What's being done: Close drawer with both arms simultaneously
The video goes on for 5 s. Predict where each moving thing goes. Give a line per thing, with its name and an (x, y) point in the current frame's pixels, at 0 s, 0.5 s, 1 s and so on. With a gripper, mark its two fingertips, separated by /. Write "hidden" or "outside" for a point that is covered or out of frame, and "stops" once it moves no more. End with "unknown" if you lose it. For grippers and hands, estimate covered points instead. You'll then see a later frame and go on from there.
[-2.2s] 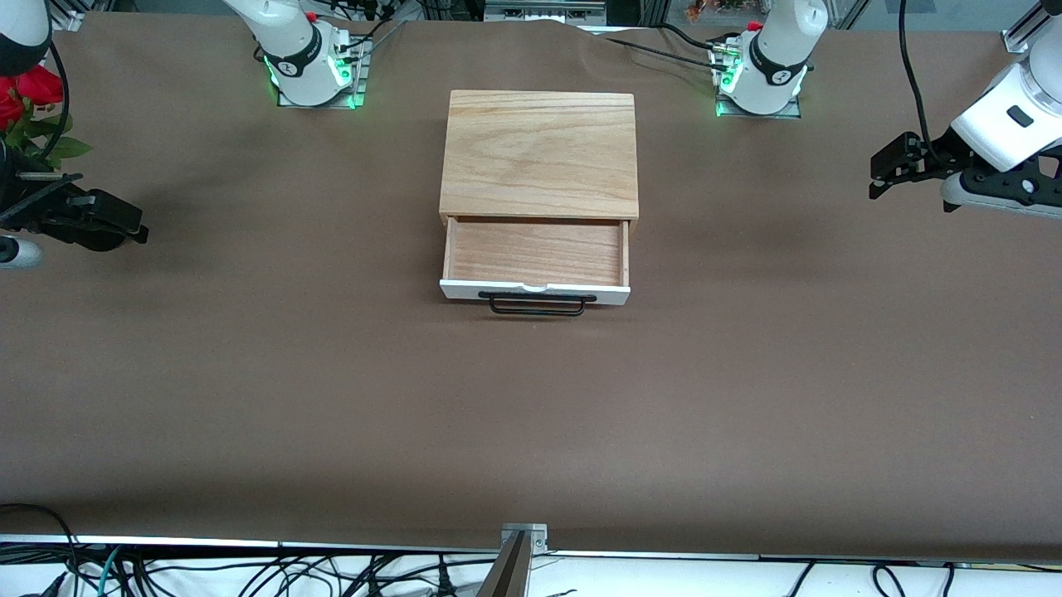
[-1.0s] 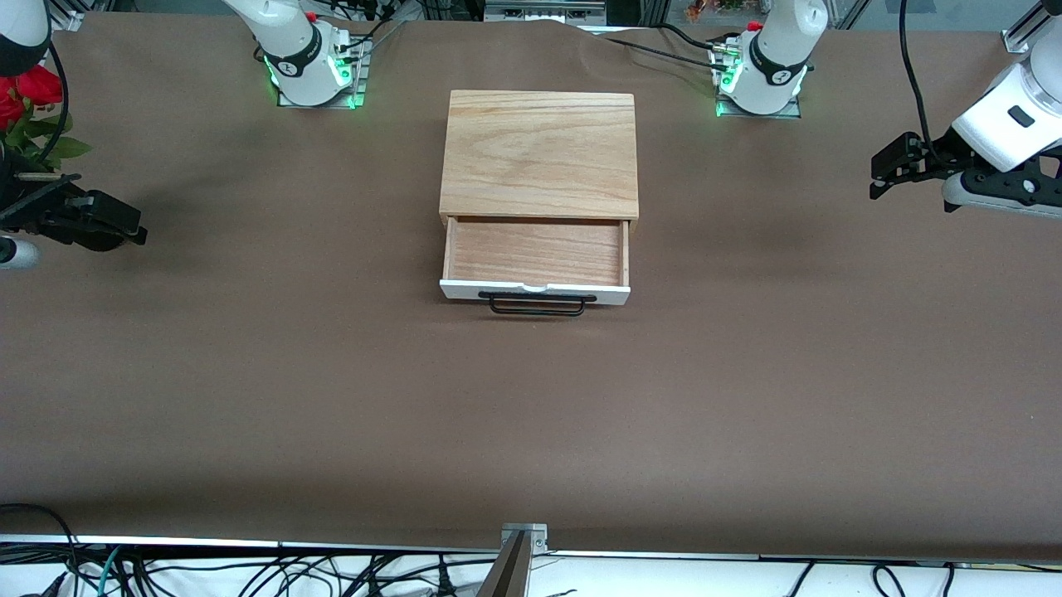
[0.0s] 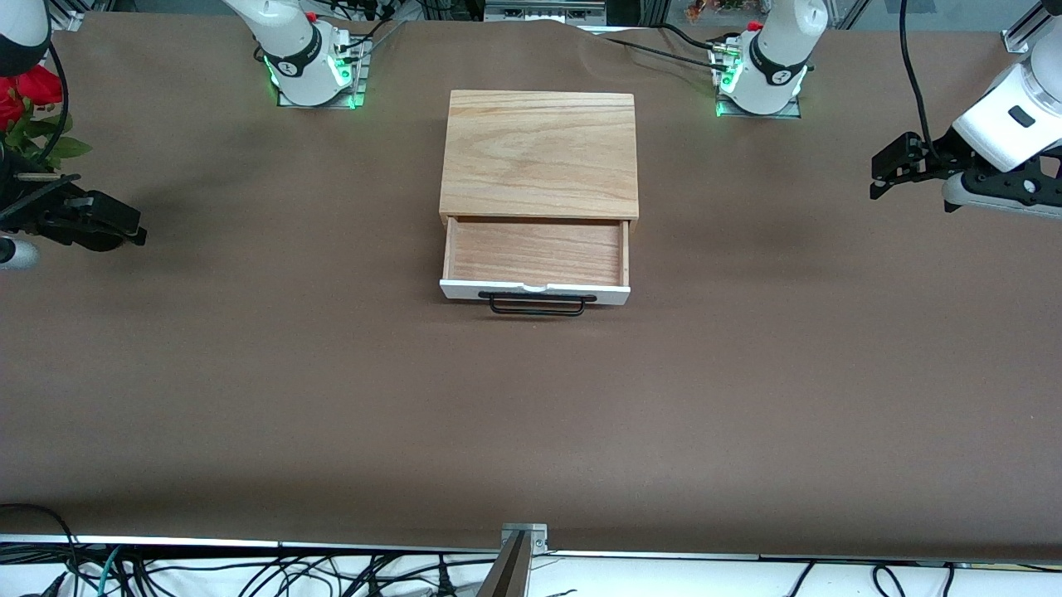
robot's left gripper: (875, 193)/(944, 204) (875, 193)/(944, 204) (875, 193)/(944, 204) (875, 193)/(944, 204) (869, 193)/(938, 204) (860, 197)/(930, 210) (856, 202)/(926, 216) (806, 214)/(867, 233) (733, 252)/(786, 273) (689, 290)/(740, 310) (645, 295)/(696, 309)
robot's right gripper: (74, 239)/(141, 239) (74, 239)/(140, 239) (74, 239)/(140, 239) (74, 239)/(140, 239) (76, 240)/(142, 241) (78, 241)/(144, 242) (102, 245)/(168, 243) (132, 261)/(197, 255) (230, 303)/(288, 291) (334, 344)/(386, 329) (413, 349)/(461, 337)

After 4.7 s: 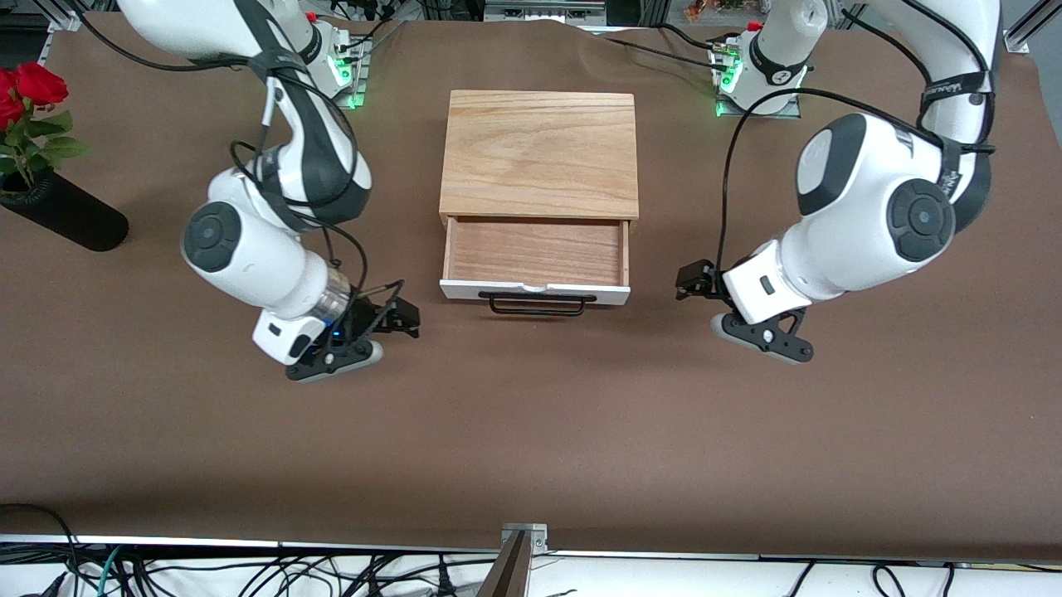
wooden drawer with white front: (536, 234) (536, 234) (536, 234) (536, 234) (536, 230) (536, 225) (537, 205) (538, 182) (538, 175) stops
robot's left gripper: (678, 294)/(729, 313) (633, 303)/(684, 316) (597, 312)/(643, 323) (586, 310)/(632, 320) (578, 303)/(624, 313) (574, 294)/(618, 300) (570, 273)/(615, 275) (581, 245)/(625, 246) (584, 231)/(629, 233) (608, 248)/(653, 248) (686, 247)/(737, 249)
robot's right gripper: (367, 348)/(416, 334) (427, 346)/(473, 335) (444, 338)/(490, 328) (457, 317)/(501, 309) (457, 305)/(500, 297) (457, 296)/(500, 289) (464, 274)/(507, 266) (465, 249)/(508, 240) (465, 236)/(507, 226) (467, 234)/(509, 224) (472, 245)/(516, 232)

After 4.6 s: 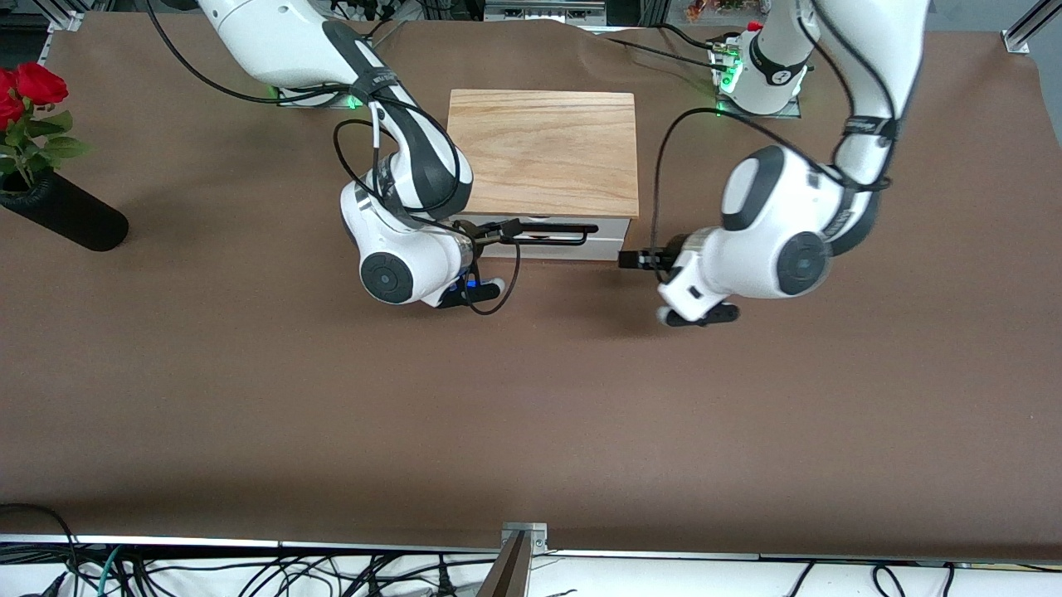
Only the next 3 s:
robot's left gripper: (622, 258)/(667, 256) (707, 237)/(760, 239) (867, 211)/(929, 213) (896, 224)/(965, 223) (881, 225)/(946, 225) stops
robot's right gripper: (467, 234)/(509, 224) (466, 252)/(511, 238) (385, 312)/(431, 293) (251, 333)/(307, 322) (80, 314)/(150, 309) (51, 271)/(126, 266) (85, 248)/(156, 247)

